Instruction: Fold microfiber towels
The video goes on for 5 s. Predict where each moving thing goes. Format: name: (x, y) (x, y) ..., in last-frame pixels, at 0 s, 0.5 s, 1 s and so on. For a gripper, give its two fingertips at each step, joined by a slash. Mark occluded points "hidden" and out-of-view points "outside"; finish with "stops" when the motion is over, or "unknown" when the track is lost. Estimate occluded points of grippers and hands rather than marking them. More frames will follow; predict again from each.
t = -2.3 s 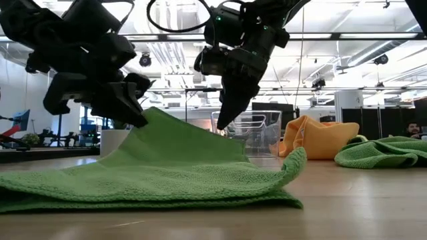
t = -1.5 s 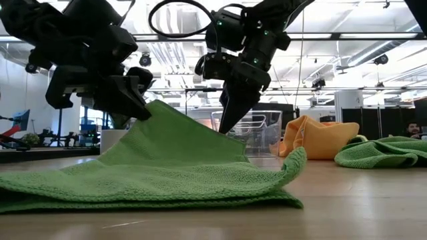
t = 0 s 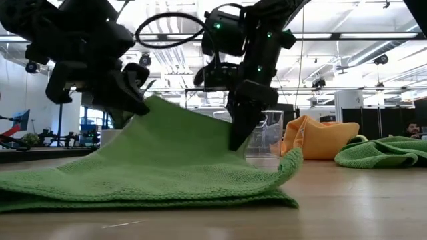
green microfiber towel: (160, 165) (162, 156) (173, 143) (178, 137) (177, 135) (176, 133) (171, 133) (165, 137) (162, 142) (161, 144) (157, 148)
robot's left gripper: (149, 114)/(149, 114) (154, 115)/(154, 115) (161, 96)/(161, 96) (155, 89)/(155, 89) (139, 95)/(139, 95) (124, 103)/(124, 103) (108, 103)/(108, 103) (84, 124)/(84, 124) (78, 137)/(78, 137) (75, 143)/(75, 143) (73, 146)/(73, 146)
robot's right gripper: (232, 149)/(232, 149) (240, 141)/(240, 141) (242, 113)/(242, 113) (249, 112)/(249, 112) (245, 97)/(245, 97) (244, 111)/(244, 111) (239, 111)/(239, 111) (235, 117)/(235, 117) (238, 121)/(238, 121) (243, 126)/(243, 126) (246, 140)/(246, 140)

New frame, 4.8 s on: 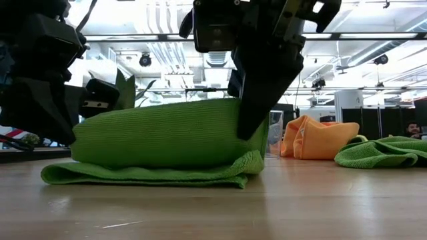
green microfiber towel: (160, 146) (152, 154) (145, 167) (145, 167) (144, 167) (145, 167) (150, 168) (154, 168) (155, 166) (180, 167) (183, 167)
robot's left gripper: (74, 144)/(74, 144) (69, 148)/(63, 148) (69, 133)/(32, 124) (106, 144)/(88, 140) (113, 154)/(99, 154) (124, 138)/(115, 134) (139, 156)/(141, 152) (133, 165)/(132, 162) (109, 170)/(104, 165) (93, 168)/(85, 160) (100, 151)/(89, 143)
robot's right gripper: (247, 139)/(247, 139) (256, 140)/(253, 144) (277, 119)/(272, 127) (226, 95)/(227, 104) (233, 98)/(234, 106) (198, 105)/(202, 114) (213, 134)/(218, 144) (255, 178)/(258, 182) (251, 176)/(252, 178) (276, 170)/(274, 170) (277, 124)/(276, 125)

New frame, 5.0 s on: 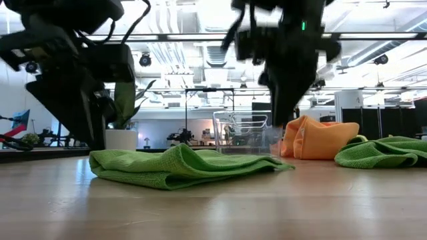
green microfiber towel: (183, 167) (183, 167) (183, 167) (187, 167) (202, 165) (204, 165) (198, 163) (199, 159) (201, 154) stops
robot's left gripper: (100, 151)/(89, 143) (115, 130)/(85, 136) (118, 132)/(95, 147) (125, 139)/(109, 157) (150, 137)/(136, 153) (134, 149)/(119, 163) (125, 166)/(121, 169) (121, 150)/(121, 150) (132, 120)/(132, 120) (126, 122)/(126, 122) (123, 126)/(123, 126)
robot's right gripper: (277, 124)/(276, 125) (271, 53)/(272, 58) (289, 52)/(292, 59) (284, 44)/(287, 52) (288, 27)/(291, 36) (289, 31)/(292, 39) (289, 31)/(292, 39) (271, 28)/(275, 37) (247, 56)/(253, 71) (248, 160)/(266, 163) (241, 180)/(266, 159)

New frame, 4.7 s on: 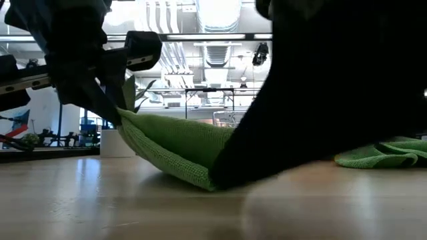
green microfiber towel: (200, 153) (199, 155) (199, 156) (199, 157) (199, 157) (201, 158) (204, 159) (209, 146) (216, 130) (236, 129) (257, 131)
robot's left gripper: (126, 123)/(126, 123) (123, 126)/(123, 126) (126, 124)/(126, 124) (126, 125)/(126, 125) (126, 125)/(126, 125) (126, 126)/(126, 126) (128, 125)/(128, 125) (128, 118)/(128, 118) (124, 115)/(124, 115) (179, 82)/(179, 82) (198, 97)/(198, 97)
robot's right gripper: (217, 181)/(245, 168) (218, 160)/(247, 143) (175, 153)/(209, 135) (177, 174)/(207, 149) (183, 198)/(203, 174) (203, 201)/(214, 182) (214, 197)/(216, 193) (220, 168)/(220, 167) (240, 99)/(241, 99) (278, 101)/(278, 101) (305, 108)/(305, 109)

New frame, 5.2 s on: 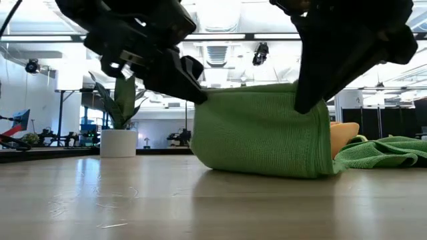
green microfiber towel: (265, 133) (287, 127) (302, 137) (317, 146) (335, 152) (341, 154) (340, 154) (339, 154) (338, 153) (338, 153) (335, 159)
robot's left gripper: (207, 102)/(207, 102) (229, 96)/(229, 96) (241, 95)/(241, 95) (262, 119)/(262, 119) (262, 140)/(262, 140) (255, 130)/(254, 129) (270, 96)/(266, 89) (283, 99)/(283, 91) (288, 99)/(288, 90) (287, 118)/(288, 110) (282, 151)/(284, 148)
robot's right gripper: (313, 113)/(313, 113) (333, 101)/(334, 102) (358, 107)/(359, 108) (375, 140)/(375, 141) (380, 153)/(381, 154) (382, 156)/(382, 157) (369, 143)/(378, 150) (354, 117)/(362, 126) (324, 101)/(327, 109) (323, 128)/(327, 138) (333, 154)/(337, 157)

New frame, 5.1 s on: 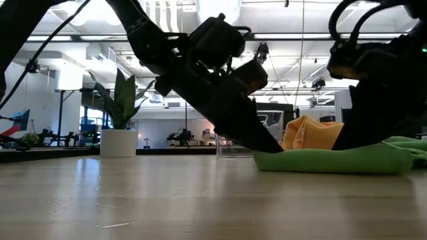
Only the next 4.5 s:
green microfiber towel: (334, 160) (320, 159) (308, 157) (308, 158) (307, 159) (300, 163) stops
robot's left gripper: (278, 154)/(280, 152) (246, 146)/(245, 145) (241, 127)/(239, 117) (240, 126)/(237, 114) (193, 153)/(189, 142) (177, 122)/(173, 104) (220, 127)/(220, 108) (278, 146)/(284, 131) (296, 136)/(305, 123) (270, 108)/(272, 104)
robot's right gripper: (337, 157)/(341, 159) (342, 153)/(348, 157) (304, 138)/(315, 142) (313, 157)/(323, 158) (315, 155)/(324, 160) (314, 147)/(323, 147) (328, 167)/(341, 169) (328, 171)/(340, 173) (322, 172)/(333, 175) (327, 172)/(336, 175)

